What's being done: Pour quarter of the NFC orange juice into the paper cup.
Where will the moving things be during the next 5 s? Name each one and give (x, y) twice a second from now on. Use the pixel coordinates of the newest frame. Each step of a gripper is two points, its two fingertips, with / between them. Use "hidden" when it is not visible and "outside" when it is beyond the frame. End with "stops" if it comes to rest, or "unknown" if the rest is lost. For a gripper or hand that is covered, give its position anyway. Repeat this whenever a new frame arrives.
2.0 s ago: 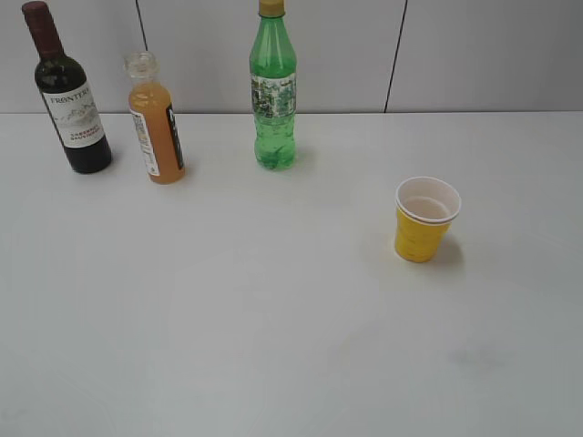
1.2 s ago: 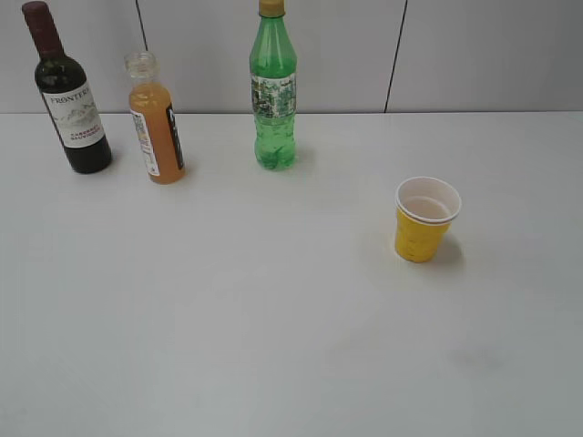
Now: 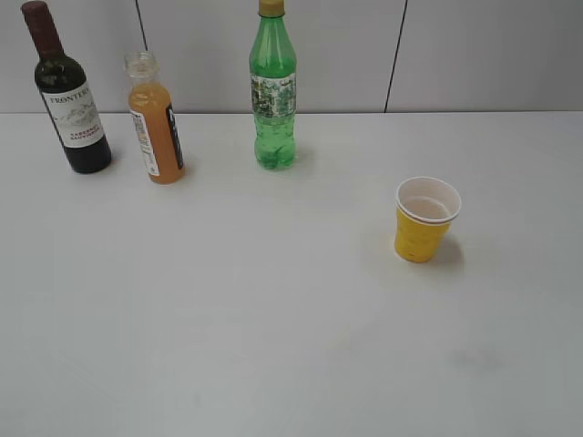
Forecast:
yellow paper cup: (424, 219) (424, 219) (424, 219) (424, 219) (424, 219) (424, 219) (424, 219) (424, 219) (424, 219) (423, 219) (413, 214)
robot's right gripper: outside outside (485, 109)/(550, 98) (455, 206)/(517, 202) (435, 252)/(494, 245) (426, 262)/(483, 258) (414, 250)/(468, 247) (414, 248)/(467, 247) (406, 256)/(457, 255) (398, 246)/(444, 244) (404, 244)/(440, 243)

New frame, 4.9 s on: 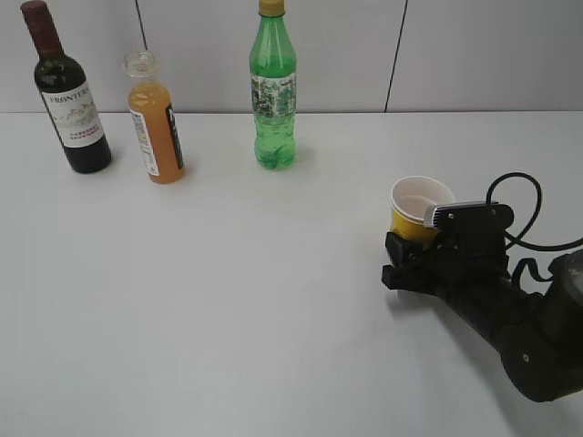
yellow paper cup: (419, 218) (383, 190) (264, 194) (267, 213) (270, 232) (271, 239) stops
robot's right gripper: (404, 245)/(440, 244) (371, 217)/(405, 208) (260, 224)/(277, 193) (265, 265)/(279, 236) (280, 277)/(299, 242) (330, 266)/(345, 228) (469, 87)/(516, 50) outside outside outside outside

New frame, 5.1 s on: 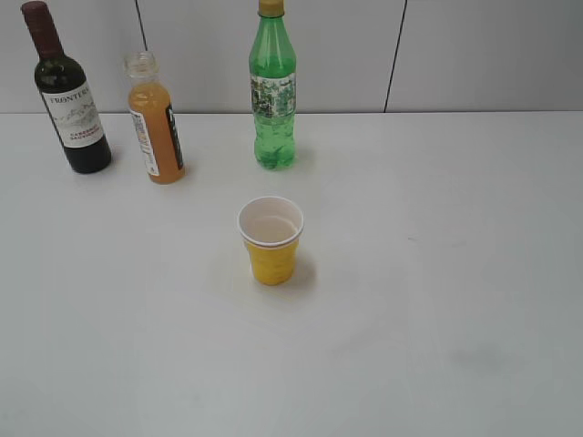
orange juice bottle: (155, 121) (155, 121) (155, 121) (155, 121) (155, 121) (155, 121) (155, 121) (154, 121) (144, 118) (116, 108) (80, 116)
robot's left gripper: outside outside outside outside (59, 107)/(112, 113) (104, 125)/(153, 130) (119, 125)/(164, 127) (136, 130)/(178, 133) (138, 129)/(167, 132) (102, 116)/(136, 123) (51, 130)/(93, 149)

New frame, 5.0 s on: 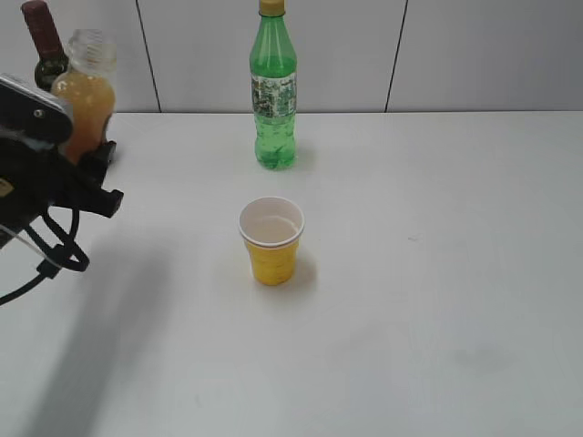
orange juice bottle: (80, 116) (117, 146) (131, 158) (145, 169) (158, 173) (166, 165) (169, 165) (169, 166) (169, 165) (171, 159) (178, 149)
robot's left gripper: (51, 130)/(93, 149) (81, 137)/(116, 167) (86, 150)/(117, 182) (111, 164)/(136, 198) (118, 158)/(141, 193) (126, 152)/(147, 188) (128, 152)/(145, 189) (131, 151)/(144, 189) (131, 148)/(142, 186) (132, 149)/(144, 188) (137, 161)/(156, 197)

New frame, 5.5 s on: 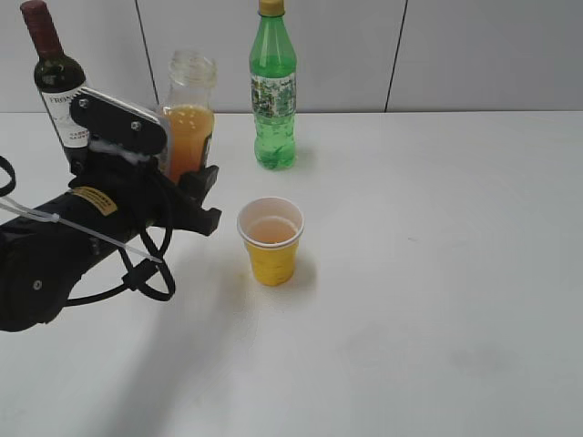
orange juice bottle: (184, 138) (135, 98) (160, 103) (165, 112) (170, 119) stops
robot's left gripper: (161, 158)/(198, 173) (127, 117)/(164, 120) (149, 112)/(180, 117) (159, 125)/(188, 129) (152, 126)/(192, 130) (135, 123)/(180, 129) (57, 125)/(112, 136) outside/(46, 134) outside outside outside

